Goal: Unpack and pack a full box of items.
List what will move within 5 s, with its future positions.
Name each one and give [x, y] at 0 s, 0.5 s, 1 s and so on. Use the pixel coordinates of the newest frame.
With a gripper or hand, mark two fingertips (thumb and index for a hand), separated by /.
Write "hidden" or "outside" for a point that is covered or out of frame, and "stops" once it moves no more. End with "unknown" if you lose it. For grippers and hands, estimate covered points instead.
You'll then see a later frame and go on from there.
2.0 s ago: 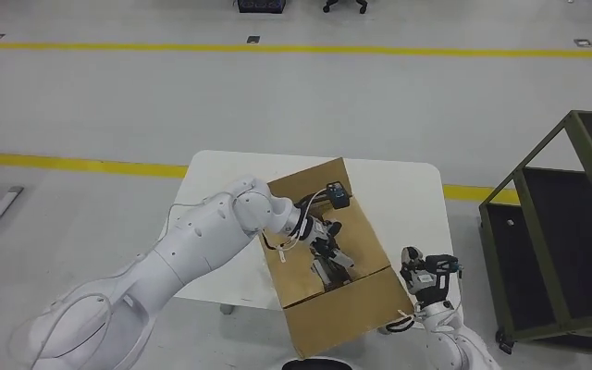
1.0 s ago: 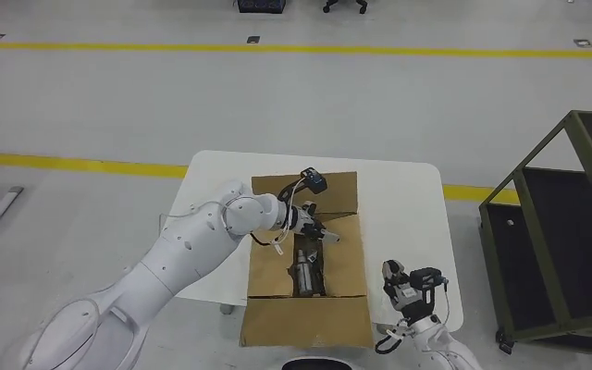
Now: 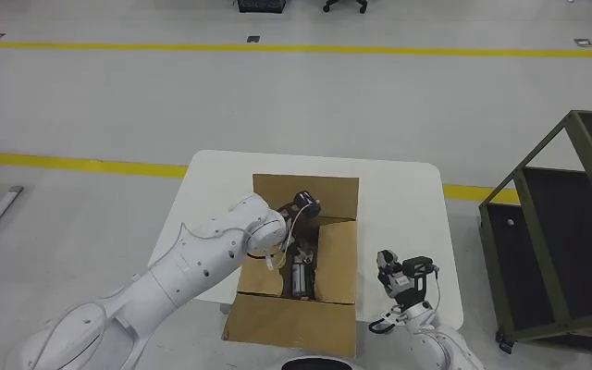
brown cardboard box: [299, 262] [299, 262] [299, 262] [299, 262] [297, 261] [297, 260] [300, 259] [302, 258] [304, 255] [305, 250] [307, 246]
clear plastic water bottle: [286, 271] [286, 271] [286, 271] [286, 271] [283, 270] [283, 268] [286, 265] [289, 263] [291, 260] [293, 257] [294, 255]
small white spray bottle: [299, 275] [297, 275] [297, 276] [297, 276] [295, 275] [296, 274] [301, 272] [306, 270] [309, 267] [310, 264] [312, 261]
green-handled adjustable wrench: [311, 276] [311, 276] [311, 276] [311, 276] [307, 276] [308, 275] [312, 273] [316, 272] [319, 269] [321, 266] [322, 262]
robot's left gripper: [276, 220]/[305, 259] [275, 221]/[304, 260] [272, 226]/[296, 271] [262, 227]/[292, 266] [260, 228]/[282, 258] [268, 229]/[271, 231] [258, 220]/[262, 222] [259, 212]/[260, 212] [259, 206]/[260, 206] [252, 201]/[253, 201] [245, 215]/[253, 213]
robot's right gripper: [377, 253]/[377, 253] [374, 252]/[375, 252] [381, 250]/[382, 249] [380, 248]/[380, 248] [382, 248]/[383, 248] [383, 240]/[384, 240] [363, 239]/[363, 239] [356, 242]/[357, 242] [373, 228]/[373, 228] [380, 224]/[380, 224] [360, 237]/[360, 236]

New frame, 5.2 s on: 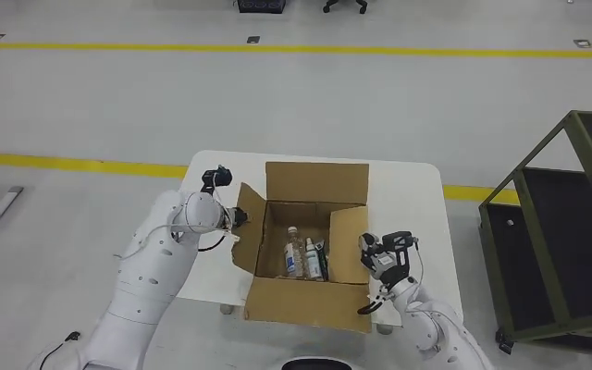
robot's left gripper: [223, 219]/[254, 218] [189, 213]/[238, 226] [191, 199]/[241, 212] [205, 165]/[259, 187] [302, 178]/[341, 216] [302, 178]/[340, 216] [340, 227]/[368, 227] [338, 237]/[365, 235] [323, 250]/[351, 244] [326, 250]/[352, 239] [333, 251]/[352, 234]
robot's right gripper: [358, 238]/[358, 238] [358, 238]/[358, 238] [368, 225]/[368, 225] [408, 219]/[409, 219] [413, 232]/[414, 232] [409, 237]/[410, 237] [419, 234]/[420, 234] [415, 239]/[415, 239] [407, 244]/[407, 244] [386, 253]/[386, 253] [368, 257]/[369, 257]

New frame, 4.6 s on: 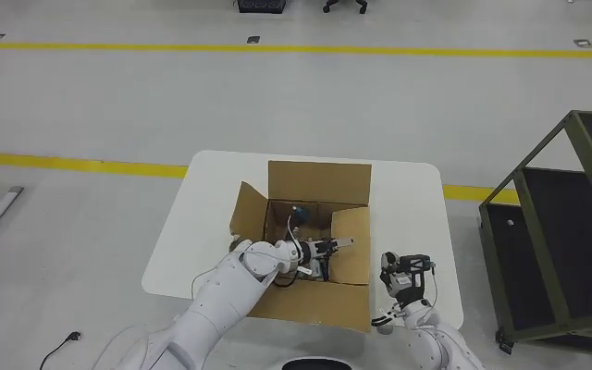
robot's left gripper: [326, 251]/[352, 240] [336, 249]/[353, 231] [358, 219]/[363, 197] [393, 235]/[405, 215] [329, 225]/[353, 210] [317, 243]/[338, 225] [336, 233]/[345, 208] [369, 232]/[379, 208] [379, 240]/[394, 219] [380, 249]/[400, 230] [379, 252]/[401, 233]
robot's right gripper: [381, 255]/[381, 255] [367, 256]/[368, 256] [382, 240]/[383, 240] [443, 231]/[454, 235] [424, 242]/[424, 242] [373, 254]/[373, 254] [365, 250]/[366, 250] [401, 236]/[412, 239] [420, 239]/[444, 253] [427, 236]/[455, 253] [418, 233]/[421, 255]

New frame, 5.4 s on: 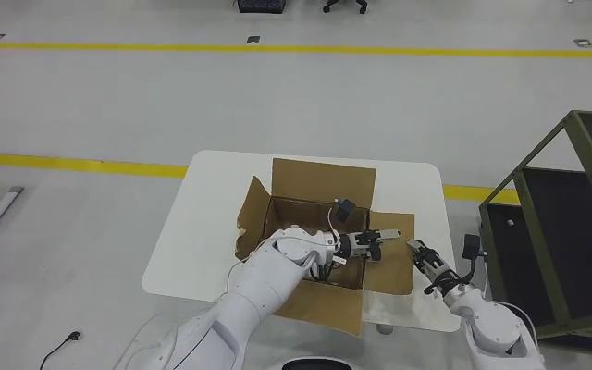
brown cardboard box: [316, 245] [315, 243] [314, 240] [314, 240] [314, 240] [314, 240] [316, 239] [317, 238] [319, 237] stops
round metal flange: [334, 259] [333, 258] [331, 254] [331, 254] [331, 254] [331, 254] [333, 253] [335, 252] [338, 251] [340, 250] [342, 249]
robot's left gripper: [377, 251]/[399, 233] [368, 233]/[391, 219] [337, 230]/[362, 213] [333, 227]/[358, 209] [330, 236]/[358, 218] [296, 239]/[341, 230] [286, 241]/[332, 233] stops
robot's right gripper: [407, 239]/[407, 243] [404, 239]/[404, 239] [406, 220]/[407, 225] [429, 213]/[461, 218] [442, 215]/[442, 215] stops

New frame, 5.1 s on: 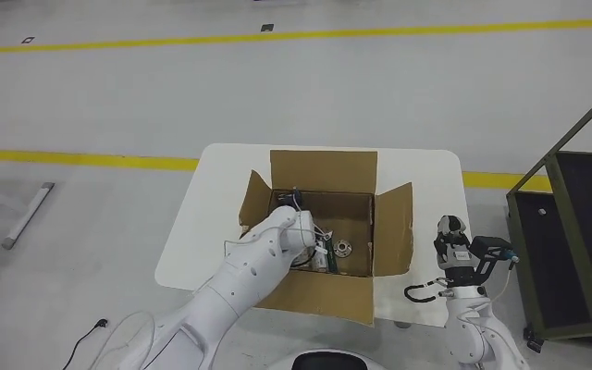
brown cardboard box: [322, 234] [322, 234] [322, 234] [322, 234] [322, 234] [322, 233] [323, 232] [323, 232] [323, 230] [324, 226] [328, 221]
clear plastic water bottle: [302, 245] [302, 245] [303, 245] [306, 245] [308, 245] [313, 238] [317, 232] [319, 231] [321, 226] [323, 218] [323, 202]
green-handled adjustable wrench: [330, 252] [330, 252] [330, 252] [331, 252] [331, 252] [333, 252] [334, 252] [335, 252] [336, 249] [337, 245] [342, 240]
round metal flange: [342, 249] [342, 249] [342, 249] [342, 249] [342, 249] [343, 247] [344, 246] [344, 246] [345, 244] [347, 241] [353, 237]
robot's left gripper: [281, 239]/[327, 233] [279, 242]/[323, 235] [286, 244]/[314, 239] [281, 246]/[317, 239] [290, 240]/[310, 236] [303, 229]/[324, 226] [308, 224]/[329, 220] [308, 224]/[329, 220] [308, 224]/[329, 220] [311, 221]/[333, 218] [318, 200]/[341, 195]
robot's right gripper: [442, 215]/[442, 215] [442, 215]/[442, 215] [442, 215]/[442, 215] [442, 215]/[442, 215] [423, 215]/[458, 216] [420, 210]/[447, 221] [413, 215]/[438, 225] [393, 224]/[416, 237] [399, 228]/[401, 230] [401, 225]/[401, 226] [404, 215]/[404, 216]

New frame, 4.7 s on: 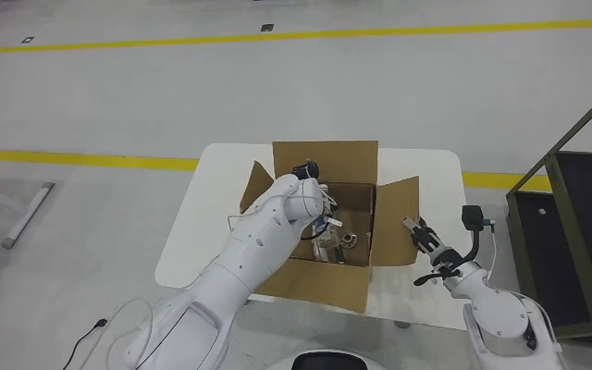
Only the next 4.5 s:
brown cardboard box: [324, 224] [331, 218] [341, 218] [342, 218] [343, 218] [346, 218] [349, 219] [351, 220] [353, 221] [358, 223]
clear plastic water bottle: [324, 216] [323, 193] [315, 186] [311, 184] [287, 182] [249, 203] [237, 219] [241, 234] [245, 248] [253, 252]
small white spray bottle: [320, 246] [326, 240] [336, 238] [339, 237] [336, 238] [340, 238] [342, 238] [343, 239] [344, 240] [347, 242]
green-handled adjustable wrench: [338, 243] [344, 238] [352, 236] [352, 236] [353, 236] [355, 237] [356, 237] [358, 238] [359, 239] [363, 240]
round metal flange: [348, 240] [356, 235] [364, 234] [364, 233] [365, 234] [367, 235] [369, 235] [371, 236] [372, 237] [376, 239]
robot's left gripper: [314, 214]/[336, 210] [310, 191]/[335, 186] [303, 184]/[328, 178] [303, 184]/[328, 178] [270, 168]/[294, 162] [217, 191]/[242, 187] [222, 207]/[247, 204] [232, 226]/[255, 225] [236, 243]/[257, 245] [247, 240]/[268, 240]
robot's right gripper: [402, 219]/[403, 219] [412, 211]/[412, 211] [426, 210]/[426, 210] [424, 208]/[424, 209] [423, 210]/[424, 210] [428, 208]/[428, 208] [429, 210]/[429, 210] [432, 211]/[432, 211] [437, 215]/[437, 215] [442, 217]/[442, 217]

